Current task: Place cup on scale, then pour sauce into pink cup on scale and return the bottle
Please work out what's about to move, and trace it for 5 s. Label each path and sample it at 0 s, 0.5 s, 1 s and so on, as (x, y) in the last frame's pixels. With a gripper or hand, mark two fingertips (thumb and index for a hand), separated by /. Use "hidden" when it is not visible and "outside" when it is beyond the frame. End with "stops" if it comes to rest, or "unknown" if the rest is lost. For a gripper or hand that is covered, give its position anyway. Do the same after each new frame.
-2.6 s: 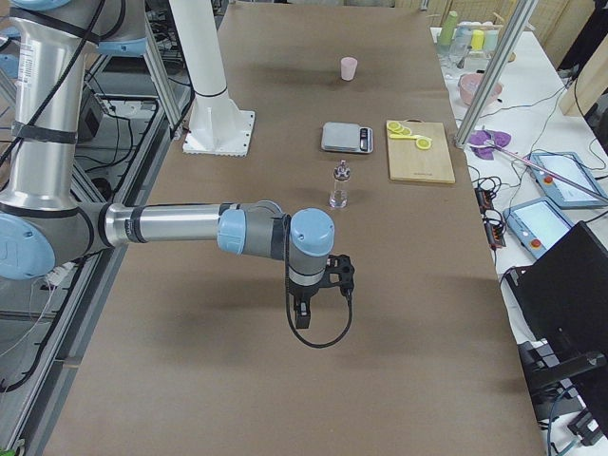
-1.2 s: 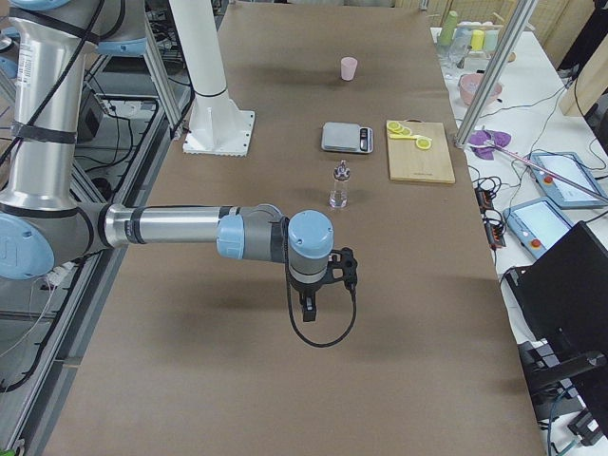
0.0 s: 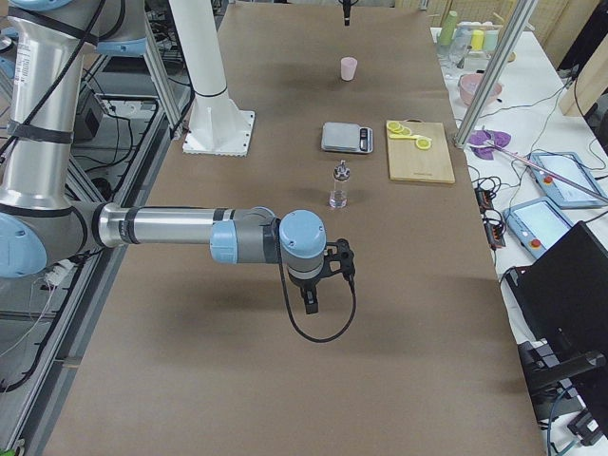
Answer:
pink cup: (349, 68) (349, 68) (349, 68) (349, 68) (353, 71) (352, 84) (348, 103) (345, 121) stops
long reacher tool with green handle: (556, 177) (556, 177) (556, 177) (556, 177) (556, 177) (556, 177) (556, 177) (557, 173) (572, 137) (586, 101) (564, 73)
robot's left gripper: (345, 17)/(345, 24) (351, 44)/(351, 53) (347, 56)/(346, 63) (346, 61)/(346, 63) (352, 64)/(352, 64) (347, 82)/(347, 82) (344, 106)/(344, 106) (342, 113)/(342, 114) (340, 115)/(341, 118) (342, 96)/(344, 105) (338, 72)/(340, 79)
robot's right gripper: (304, 272)/(311, 305) (307, 268)/(314, 301) (308, 267)/(315, 300) (307, 267)/(314, 300) (309, 267)/(316, 299) (312, 268)/(320, 300) (312, 268)/(322, 301) (313, 267)/(323, 299) (312, 267)/(324, 298) (316, 257)/(333, 283) (313, 238)/(335, 257)

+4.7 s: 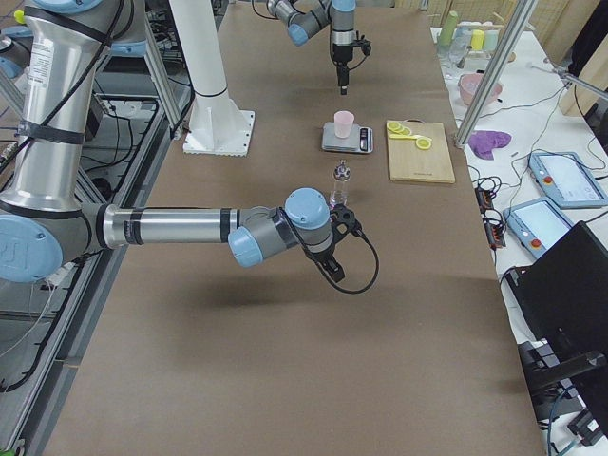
long reacher tool with green handle: (591, 87) (548, 65) (521, 50) (521, 49) (521, 49) (520, 48) (520, 46) (526, 48) (532, 49) (544, 79) (551, 138)
human hand: outside outside (579, 75)/(564, 85) (579, 74)/(564, 82) (579, 73)/(564, 80) (577, 71)/(563, 77) (577, 70)/(563, 76) (587, 73)/(573, 80) (597, 76)/(584, 84) (606, 83)/(597, 89) outside
robot's left gripper: (339, 86)/(342, 94) (338, 65)/(340, 72) (343, 52)/(343, 60) (346, 43)/(346, 51) (347, 38)/(346, 46) (347, 37)/(346, 46) stops
robot's right gripper: (316, 250)/(335, 274) (310, 231)/(333, 248) (320, 206)/(344, 218) (325, 193)/(347, 205) (325, 191)/(344, 203) (329, 192)/(349, 204) (332, 189)/(350, 199) (328, 189)/(346, 198) (332, 181)/(351, 191) (335, 180)/(354, 191) (336, 177)/(353, 187)

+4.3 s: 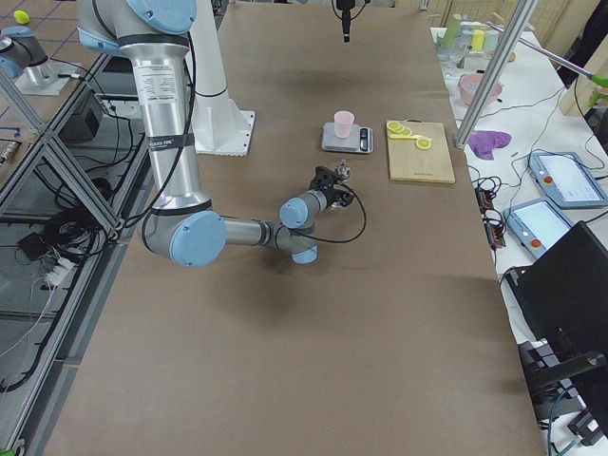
clear glass sauce bottle: (340, 186) (340, 185) (340, 183) (345, 181) (350, 178) (354, 175) (354, 171) (352, 161) (351, 149) (349, 144) (347, 140)
long reacher tool with green handle: (541, 51) (548, 111) (554, 167) (555, 178) (556, 188) stops
robot's left gripper: (345, 33)/(345, 42) (345, 33)/(345, 42) (345, 33)/(345, 42) (346, 32)/(346, 41) (347, 31)/(347, 40) (352, 24)/(350, 33) (357, 12)/(353, 23) (361, 4)/(358, 15) stops
robot's right gripper: (334, 181)/(353, 191) (336, 178)/(354, 188) (337, 179)/(352, 187) (338, 176)/(352, 185) (348, 173)/(361, 183) (353, 170)/(367, 178) (350, 171)/(364, 178) (348, 157)/(363, 161) (346, 149)/(361, 151) (344, 148)/(359, 149) (342, 144)/(357, 144)

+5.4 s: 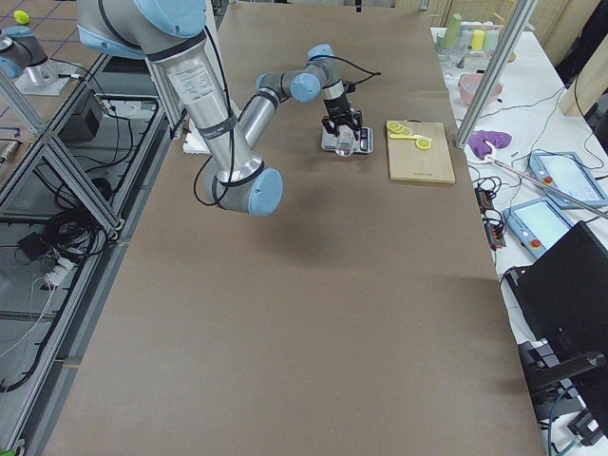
clear glass sauce bottle: (346, 138) (345, 134) (345, 131) (346, 131) (348, 131) (348, 135) (348, 139) (349, 143) (349, 157) (348, 180) (346, 211)
robot's right gripper: (341, 143)/(357, 141) (341, 143)/(357, 139) (341, 140)/(356, 134) (341, 142)/(357, 137) (344, 142)/(359, 136) (344, 143)/(360, 137) (343, 145)/(358, 141) (343, 147)/(358, 147) (345, 160)/(360, 164) (341, 180)/(354, 189) (345, 206)/(357, 219)

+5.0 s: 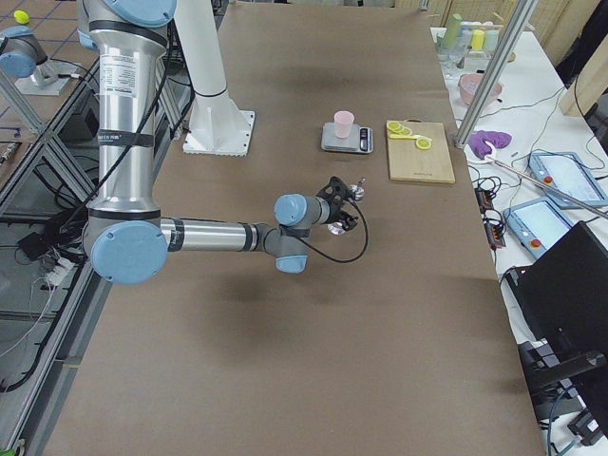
clear glass sauce bottle: (346, 210) (349, 221) (350, 230) (350, 232) (350, 235) (349, 237) (348, 240) (346, 243) (344, 244) stops
robot's right gripper: (344, 205)/(356, 218) (349, 217)/(361, 231) (350, 223)/(363, 237) (351, 226)/(363, 240) (350, 227)/(362, 241) (349, 230)/(361, 244) (347, 233)/(359, 248) (336, 236)/(353, 257) (314, 252)/(330, 275) (299, 278)/(313, 304) (331, 300)/(338, 333)

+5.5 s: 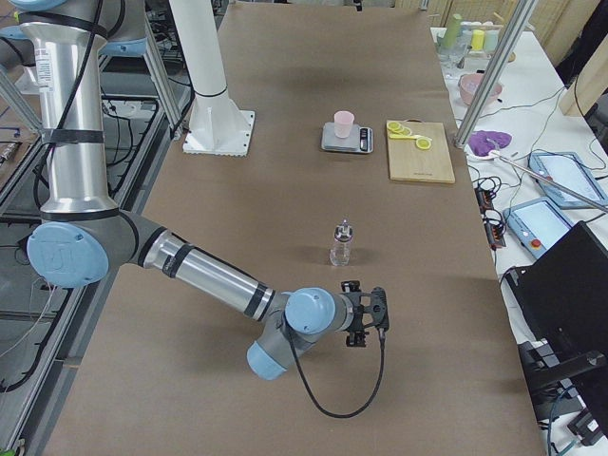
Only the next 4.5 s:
long reacher tool with green handle: (558, 185) (556, 172) stops
robot's left gripper: (361, 2)/(358, 12) (360, 3)/(357, 13) (359, 3)/(356, 13) (356, 5)/(353, 15) (347, 9)/(345, 16) outside/(351, 6) outside outside stops
robot's right gripper: (369, 293)/(372, 328) (398, 273)/(400, 307) (402, 277)/(410, 310) (386, 285)/(393, 319) (353, 297)/(355, 332) (338, 304)/(338, 340) (329, 299)/(329, 334) (322, 284)/(321, 319) (319, 280)/(319, 314) (323, 272)/(325, 305)

